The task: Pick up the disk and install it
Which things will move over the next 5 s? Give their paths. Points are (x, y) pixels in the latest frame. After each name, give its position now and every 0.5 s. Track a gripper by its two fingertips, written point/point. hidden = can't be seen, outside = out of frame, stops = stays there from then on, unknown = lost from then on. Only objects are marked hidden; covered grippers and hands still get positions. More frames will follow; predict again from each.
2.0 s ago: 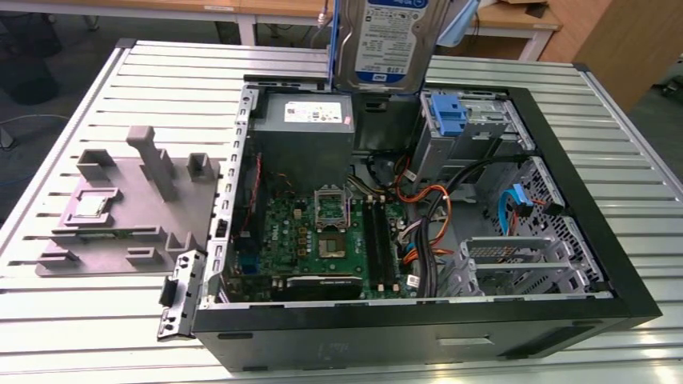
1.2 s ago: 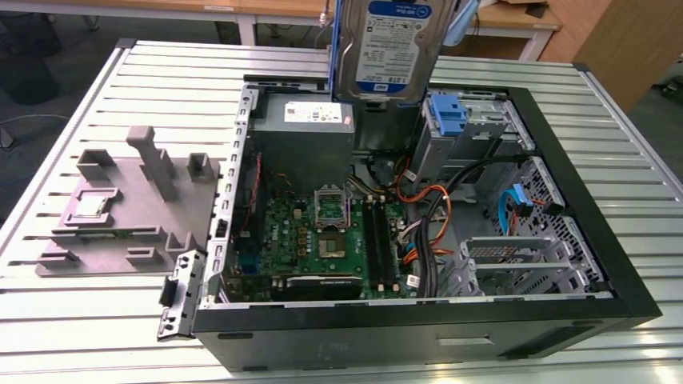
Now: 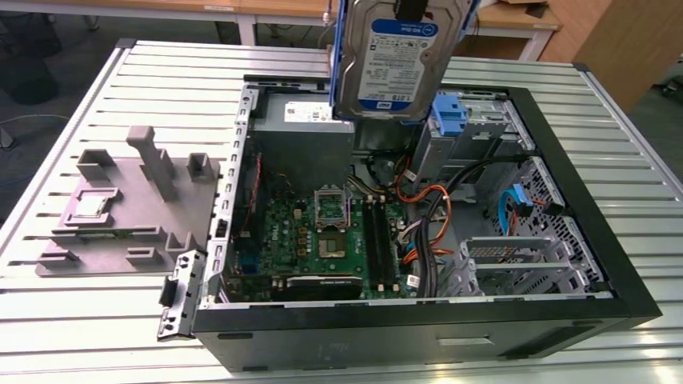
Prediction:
hard disk in blue caddy: (396, 59) (398, 65) (400, 70) (402, 74) (404, 78) (406, 84) (409, 91) (411, 97) (413, 104) (415, 110) (416, 115)
gripper: (400, 1)/(404, 17) (402, 8)/(406, 25) (404, 13)/(408, 31) (406, 18)/(410, 37) (408, 24)/(412, 43) (410, 30)/(414, 50) (412, 37)/(417, 59) (414, 42)/(419, 65) (416, 49)/(421, 73) (417, 55)/(423, 80) (419, 58)/(424, 83)

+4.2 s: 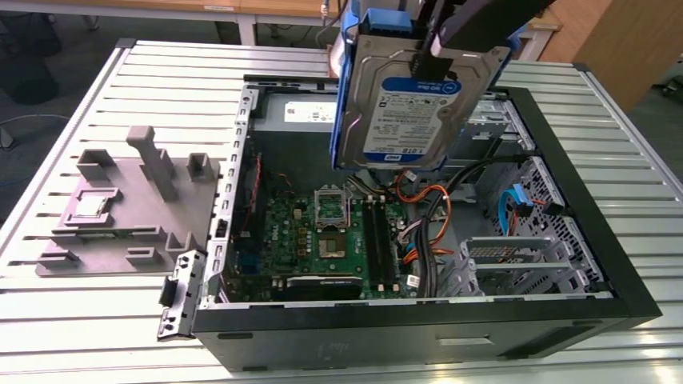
hard disk in blue caddy: (414, 107) (415, 112) (417, 117) (418, 122) (420, 127) (421, 132) (423, 136) (424, 138) (426, 140) (432, 141) (450, 142)
gripper: (416, 51)/(422, 76) (418, 57)/(423, 82) (419, 59)/(424, 85) (421, 65)/(426, 90) (423, 71)/(429, 98) (425, 78)/(431, 105) (426, 80)/(432, 108) (427, 81)/(432, 109) (427, 84)/(433, 112) (434, 86)/(440, 113) (454, 87)/(462, 115)

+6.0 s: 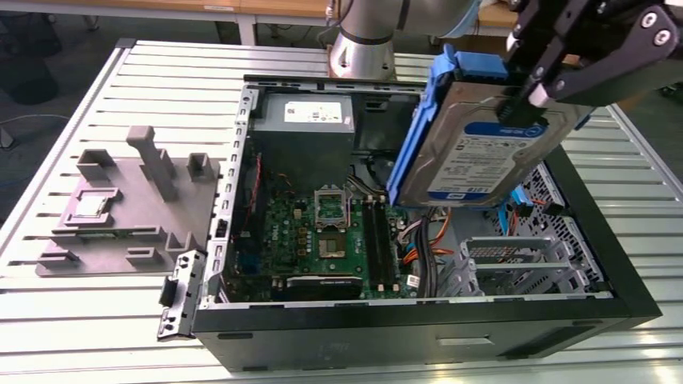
hard disk in blue caddy: (490, 146) (510, 148) (531, 151) (553, 153) (570, 155) (575, 157) (579, 160) (580, 164) (582, 169) (584, 173) (586, 178)
gripper: (496, 92)/(506, 119) (514, 96)/(524, 123) (538, 99)/(550, 126) (560, 102)/(573, 128) (580, 104)/(594, 130) (586, 105)/(600, 132) (587, 110)/(601, 136) (585, 119)/(599, 145) (585, 123)/(599, 149) (585, 123)/(599, 150) (595, 127)/(609, 153)

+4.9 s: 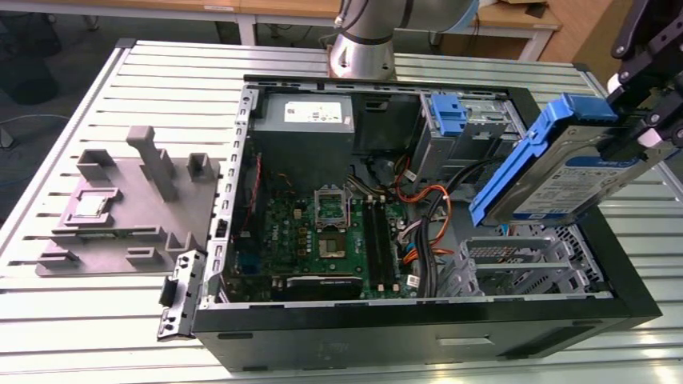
hard disk in blue caddy: (586, 176) (588, 186) (584, 192) (582, 198) (581, 203) (579, 206) (577, 209) (575, 212) stops
gripper: (593, 126)/(607, 152) (596, 135)/(611, 161) (592, 146)/(606, 172) (588, 153)/(601, 179) (589, 158)/(602, 184) (587, 164)/(600, 191) (584, 168)/(597, 194) (583, 170)/(595, 197) stops

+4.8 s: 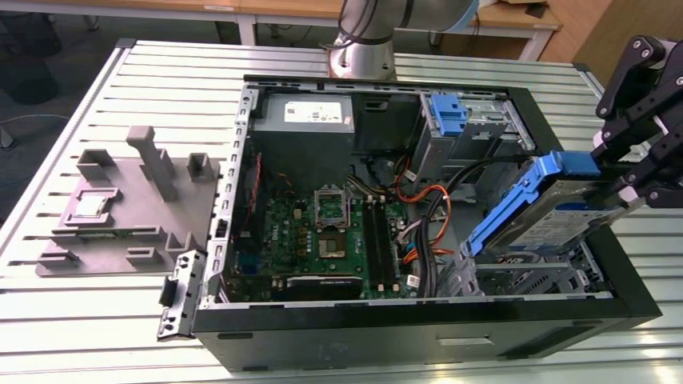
hard disk in blue caddy: (573, 215) (573, 217) (572, 218) (572, 219) (572, 219) (572, 220) (572, 220) (571, 222) (569, 223) (567, 225) (564, 228)

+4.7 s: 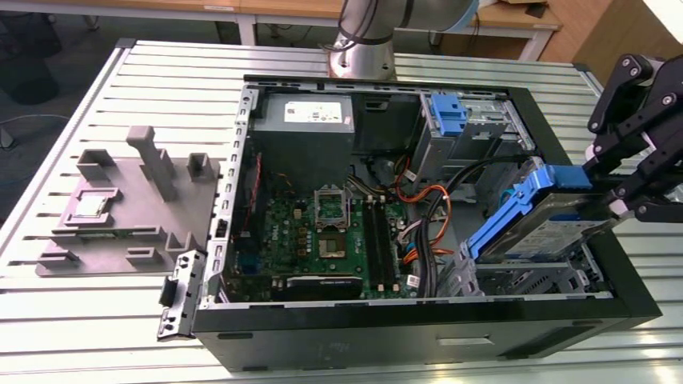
hard disk in blue caddy: (567, 226) (562, 230) (557, 233) (552, 237) (547, 240) (544, 242) (540, 243) (523, 257) (507, 270) stops
gripper: (574, 185)/(586, 211) (573, 186)/(584, 212) (567, 192)/(578, 218) (561, 198)/(572, 224) (556, 204)/(566, 229) (551, 209)/(560, 234) (547, 213)/(556, 238) (547, 213)/(556, 238) (546, 209)/(558, 241) (546, 209)/(558, 241) (541, 204)/(553, 235)

